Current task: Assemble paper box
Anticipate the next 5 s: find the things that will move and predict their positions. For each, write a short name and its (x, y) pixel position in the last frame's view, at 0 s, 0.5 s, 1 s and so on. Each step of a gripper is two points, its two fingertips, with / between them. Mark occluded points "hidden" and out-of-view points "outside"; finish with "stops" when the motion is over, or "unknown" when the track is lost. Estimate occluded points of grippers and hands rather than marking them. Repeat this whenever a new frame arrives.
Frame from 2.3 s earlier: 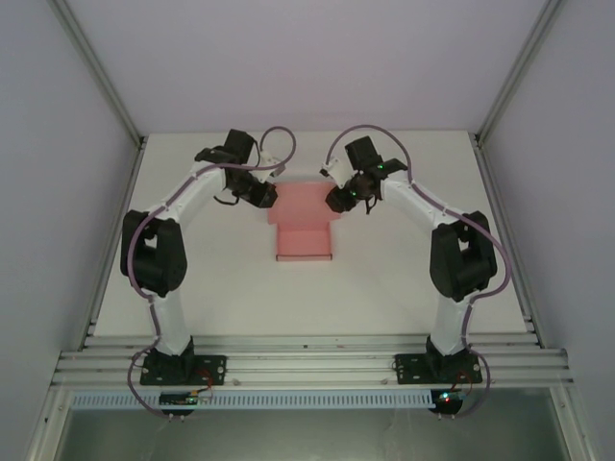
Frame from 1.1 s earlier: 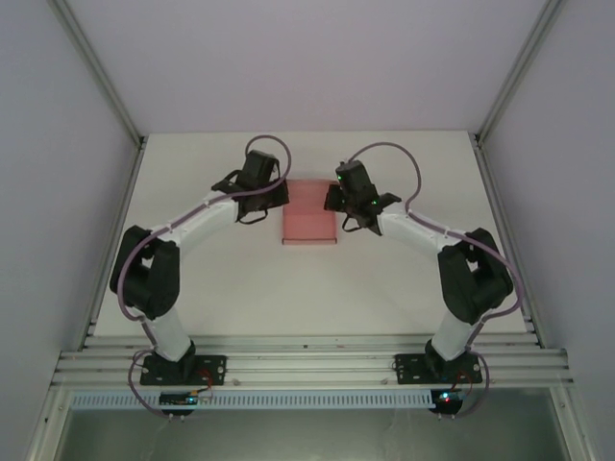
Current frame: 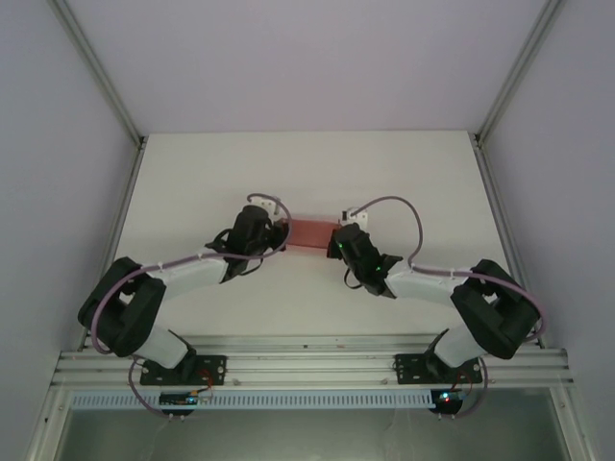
pink paper box: (311, 233) (315, 235) (314, 236) (314, 237) (315, 238) (315, 238) (312, 238) (311, 237) (311, 236) (322, 233) (328, 233)
robot's left gripper: (287, 222)/(288, 222) (277, 251)/(293, 254) (264, 243)/(294, 251) (264, 213)/(294, 209) (285, 232)/(300, 227) (293, 230)/(297, 228) (288, 231)/(290, 230) (288, 231)/(289, 230) (284, 230)/(293, 223) (270, 193)/(294, 204) (294, 218)/(311, 251)
robot's right gripper: (337, 230)/(338, 230) (340, 257)/(351, 256) (332, 263)/(364, 254) (335, 214)/(367, 214) (334, 235)/(351, 238) (334, 234)/(355, 240) (328, 226)/(351, 235) (320, 228)/(334, 236) (322, 226)/(329, 232) (335, 223)/(342, 231) (342, 225)/(347, 236)

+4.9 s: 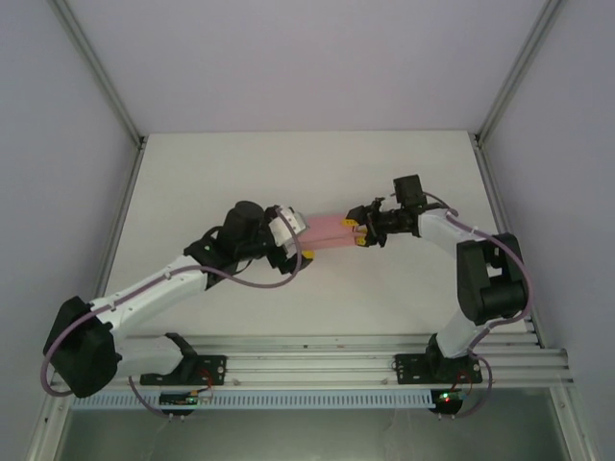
pink paper box: (328, 232) (330, 235) (328, 235) (325, 236) (315, 242) (311, 251) (311, 250) (311, 247) (309, 247) stops
robot's left gripper: (293, 214)/(312, 247) (297, 216)/(311, 252) (307, 223)/(312, 244) (306, 229)/(309, 243) (297, 239)/(299, 251) (295, 249)/(297, 260) (295, 248)/(297, 259) (296, 242)/(299, 253) (296, 238)/(300, 251) (288, 216)/(305, 243) (264, 224)/(281, 233)
robot's right gripper: (342, 222)/(347, 234) (344, 225)/(349, 238) (341, 226)/(345, 239) (341, 216)/(349, 241) (367, 192)/(387, 193) (334, 236)/(349, 216) (338, 235)/(340, 233) (336, 227)/(336, 227) (335, 225)/(335, 225) (332, 227)/(333, 227) (332, 229)/(333, 229)

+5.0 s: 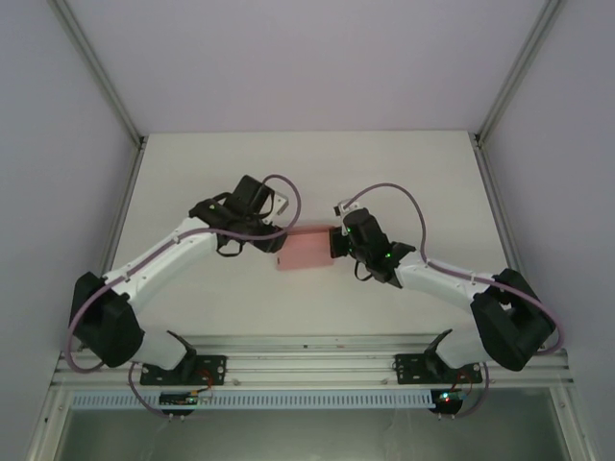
pink paper box: (306, 248) (307, 250) (303, 251) (306, 255) (310, 260) (313, 263) (315, 265) stops
robot's left gripper: (265, 224)/(281, 233) (281, 232)/(281, 232) (277, 233)/(277, 233) (280, 236)/(280, 236) (285, 243)/(285, 243) (287, 248)/(287, 248) (287, 247)/(287, 247) (289, 247)/(289, 247) (289, 247)/(289, 247) (284, 251)/(290, 253) (273, 250)/(302, 264)
robot's right gripper: (332, 229)/(333, 229) (334, 230)/(334, 230) (330, 240)/(331, 240) (334, 242)/(334, 242) (336, 247)/(337, 247) (338, 253)/(341, 252) (327, 259)/(343, 253) (325, 259)/(355, 248) (339, 242)/(369, 238) (340, 248)/(362, 249) (342, 255)/(361, 257)

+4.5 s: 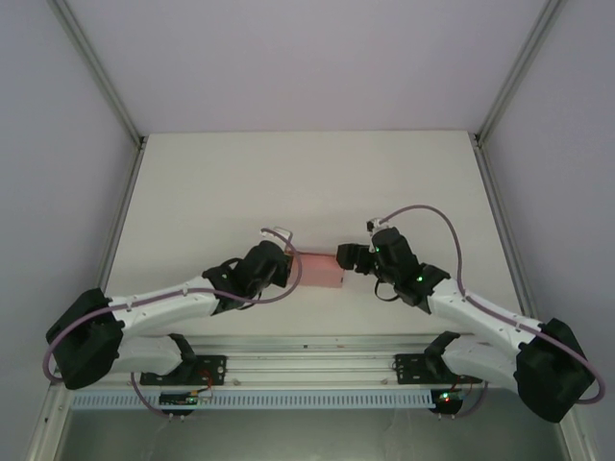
pink paper box: (316, 269) (318, 270) (318, 269) (319, 268) (322, 268) (325, 269) (325, 269) (324, 262) (322, 254) (321, 245) (320, 238)
robot's left gripper: (284, 251)/(290, 253) (273, 251)/(302, 264) (265, 241)/(294, 245) (289, 253)/(289, 253) (292, 249)/(302, 252) (253, 216)/(285, 218) (181, 240)/(214, 225) (175, 245)/(208, 230) (174, 244)/(206, 229) (173, 243)/(206, 229) (170, 232)/(205, 220)
robot's right gripper: (340, 248)/(362, 249) (342, 255)/(361, 257) (342, 256)/(361, 258) (344, 255)/(348, 255) (350, 257)/(360, 258) (339, 241)/(367, 234) (317, 268)/(321, 236) (320, 269)/(319, 257) (316, 230)/(316, 217) (319, 249)/(317, 221) (322, 240)/(334, 206)

